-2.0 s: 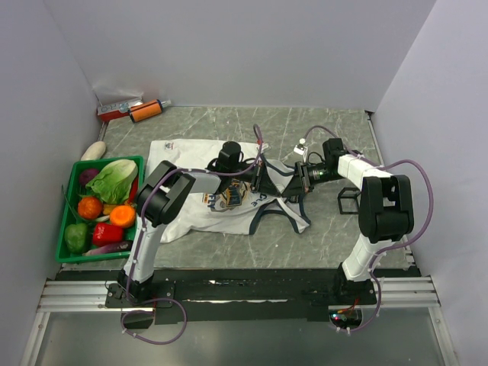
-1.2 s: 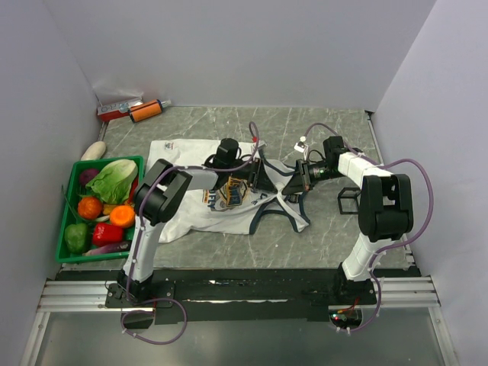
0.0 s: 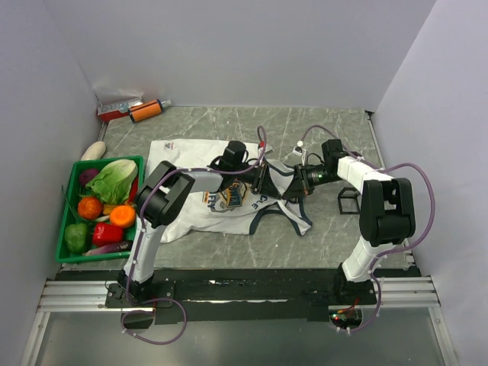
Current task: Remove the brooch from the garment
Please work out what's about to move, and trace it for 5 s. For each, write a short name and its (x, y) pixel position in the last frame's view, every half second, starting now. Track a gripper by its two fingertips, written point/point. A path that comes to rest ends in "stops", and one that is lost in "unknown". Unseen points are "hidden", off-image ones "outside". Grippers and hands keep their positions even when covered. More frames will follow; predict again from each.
robot's left gripper: (281, 198)/(281, 198) (279, 201)/(280, 201) (275, 200)/(276, 199) (269, 199)/(273, 196) (268, 190)/(271, 192) (273, 197)/(273, 200) (274, 202)/(274, 202) (276, 202)/(276, 202) (276, 200)/(277, 200) (268, 198)/(274, 195) (257, 174)/(261, 177)
robot's right gripper: (282, 197)/(282, 197) (280, 201)/(280, 201) (278, 201)/(278, 201) (275, 200)/(275, 200) (274, 206)/(274, 206) (276, 203)/(276, 203) (276, 203)/(276, 203) (277, 203)/(277, 203) (279, 201)/(279, 201) (276, 199)/(276, 199) (276, 203)/(276, 203)

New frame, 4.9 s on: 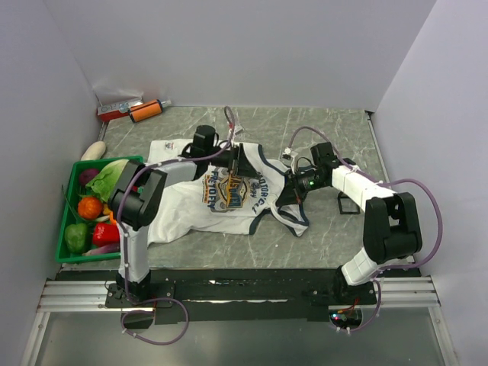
small round brooch: (273, 198) (278, 186) hidden (262, 165) (263, 158) (267, 152) (267, 153) (267, 157) (265, 152) (263, 148) (262, 143)
robot's left gripper: (257, 178)/(261, 178) (242, 174)/(253, 181) (235, 184)/(245, 191) (231, 190)/(239, 196) (229, 190)/(236, 194) (226, 182)/(233, 188) (229, 145)/(237, 151) (244, 129)/(250, 135) (245, 141)/(249, 148) (253, 140)/(253, 144) (261, 143)/(260, 146)
robot's right gripper: (276, 204)/(276, 204) (283, 191)/(283, 191) (277, 191)/(277, 191) (271, 174)/(271, 174) (269, 150)/(269, 150) (298, 99)/(298, 99) (272, 160)/(272, 160) (270, 163)/(270, 163) (269, 157)/(269, 157) (267, 152)/(267, 152) (264, 150)/(264, 150)

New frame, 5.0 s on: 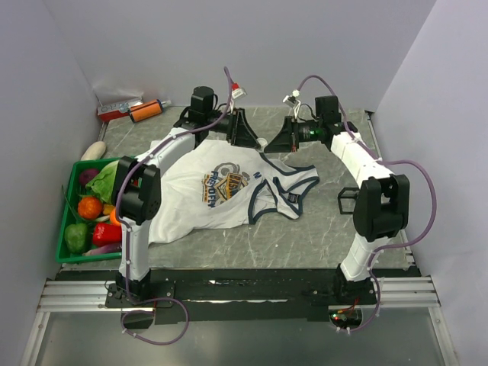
robot's left gripper: (261, 143)/(260, 146) (261, 143)/(261, 145) (262, 144)/(261, 145) (262, 143)/(261, 144) (261, 144)/(261, 145) (261, 145)/(261, 145) (260, 145)/(260, 146) (258, 147)/(258, 147) (258, 147)/(258, 147) (251, 133)/(252, 137) (229, 130)/(236, 136)

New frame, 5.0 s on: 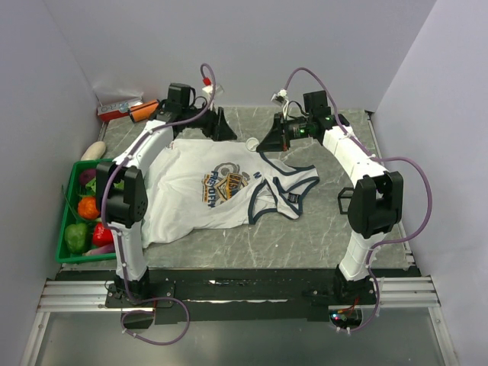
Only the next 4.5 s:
small round brooch: (252, 143) (266, 151) hidden hidden hidden hidden hidden hidden (344, 201) (344, 201)
robot's left gripper: (229, 131)/(237, 137) (225, 163)/(233, 168) (222, 169)/(231, 175) (224, 170)/(232, 175) (226, 172)/(234, 177) (226, 172)/(234, 177) (227, 173)/(235, 178) (227, 173)/(235, 178) (227, 162)/(238, 171) (210, 125)/(226, 132)
robot's right gripper: (256, 150)/(256, 150) (284, 164)/(284, 164) (344, 207)/(344, 207) (366, 205)/(366, 205) (362, 201)/(362, 201) (356, 201)/(356, 201) (349, 205)/(352, 200) (343, 212)/(349, 204) (312, 208)/(329, 195) (291, 126)/(313, 121)

